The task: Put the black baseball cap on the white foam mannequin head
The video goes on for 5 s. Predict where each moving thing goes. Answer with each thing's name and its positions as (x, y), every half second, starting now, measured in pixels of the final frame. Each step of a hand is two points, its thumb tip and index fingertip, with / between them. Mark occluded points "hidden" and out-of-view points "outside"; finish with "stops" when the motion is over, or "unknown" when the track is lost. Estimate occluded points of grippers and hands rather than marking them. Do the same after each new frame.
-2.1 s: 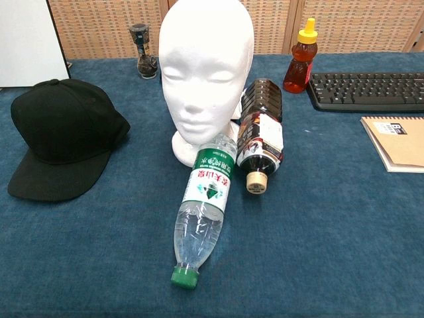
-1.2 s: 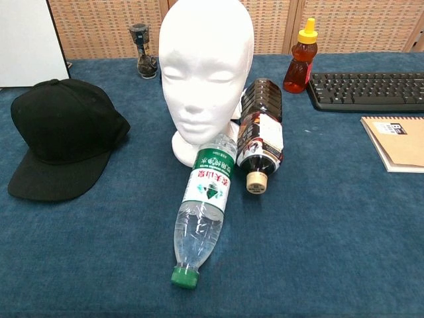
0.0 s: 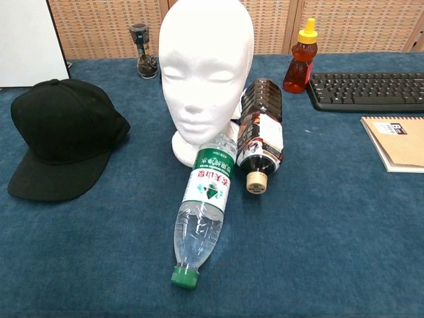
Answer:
black baseball cap: (66, 138) (66, 138) (66, 138) (66, 138) (69, 133) (80, 113) (99, 96) (102, 90) (97, 87) (79, 76) (75, 43)
five-fingered robot hand: outside (11, 193)/(8, 170) (34, 201)/(32, 179) (38, 201)/(34, 179) (45, 195)/(40, 174) (54, 164)/(49, 142) (75, 129)/(69, 112) (78, 119)/(74, 108) (72, 110)/(66, 99) (46, 73)/(40, 58) (23, 34)/(23, 17)

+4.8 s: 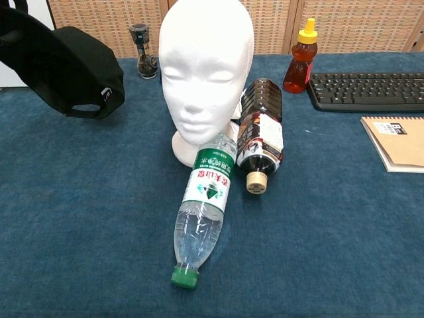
black baseball cap: (64, 66) (91, 10) (132, 0) (197, 0) (219, 1) (207, 3) (199, 8) (191, 16) (185, 22) stops
five-fingered robot hand: (23, 34)/(23, 17) outside outside outside outside outside (155, 7)/(143, 3) (147, 31)/(133, 15) (131, 42)/(118, 12) (79, 47)/(59, 1) (0, 56)/(11, 7)

